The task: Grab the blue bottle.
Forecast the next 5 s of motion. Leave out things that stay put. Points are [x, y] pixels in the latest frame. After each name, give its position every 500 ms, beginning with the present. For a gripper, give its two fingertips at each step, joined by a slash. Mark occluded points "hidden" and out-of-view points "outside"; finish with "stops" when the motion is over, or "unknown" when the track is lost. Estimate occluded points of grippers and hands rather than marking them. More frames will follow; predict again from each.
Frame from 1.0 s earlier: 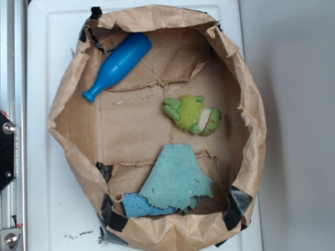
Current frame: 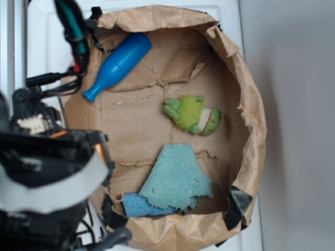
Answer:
blue plastic bottle: [120, 64] [120, 64] [120, 64] [120, 64] [120, 64] [120, 64] [121, 65] [124, 66] [133, 72] [138, 78] [125, 80]
brown paper bag: [159, 127] [159, 127] [159, 127] [160, 126] [163, 125] [163, 125] [163, 125] [166, 125] [166, 124] [164, 124] [163, 124]
black robot gripper: [79, 201]/[63, 162] [121, 153]/[100, 116] [163, 131]/[144, 97] [165, 111]/[144, 76] [167, 104]/[148, 69] [164, 105]/[146, 68] [159, 103]/[140, 67] [155, 97]/[133, 61] [163, 92]/[139, 59] [160, 97]/[142, 61] [146, 95]/[128, 60]

